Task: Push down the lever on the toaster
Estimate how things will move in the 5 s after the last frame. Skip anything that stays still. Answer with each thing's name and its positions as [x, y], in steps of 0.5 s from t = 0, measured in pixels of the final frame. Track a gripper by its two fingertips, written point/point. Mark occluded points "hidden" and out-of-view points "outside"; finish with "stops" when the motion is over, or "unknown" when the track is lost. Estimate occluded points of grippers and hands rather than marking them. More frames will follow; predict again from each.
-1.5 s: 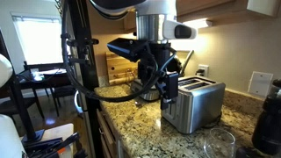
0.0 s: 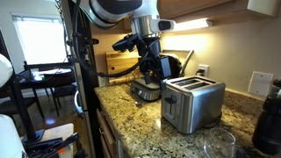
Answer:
black toaster lever: [170, 101] [170, 101] [170, 101] [170, 101] [170, 101] [170, 101] [170, 101] [170, 104] [169, 110] stops
robot gripper: [164, 90]/[148, 84] [169, 96]/[155, 87] [169, 98]/[155, 89] [168, 98]/[153, 89] [166, 97]/[153, 88] [165, 96]/[158, 91] [168, 98]/[165, 96] [170, 103]/[168, 102] [170, 109]/[168, 108] [168, 105]/[166, 104] [165, 97]/[163, 95]

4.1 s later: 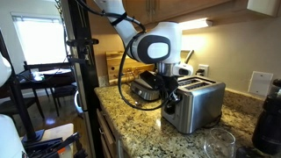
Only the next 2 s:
robot gripper: [170, 111]/[168, 110] [167, 103]/[165, 101] [165, 95]/[162, 93] [158, 83]/[152, 80] [151, 71]/[141, 68]

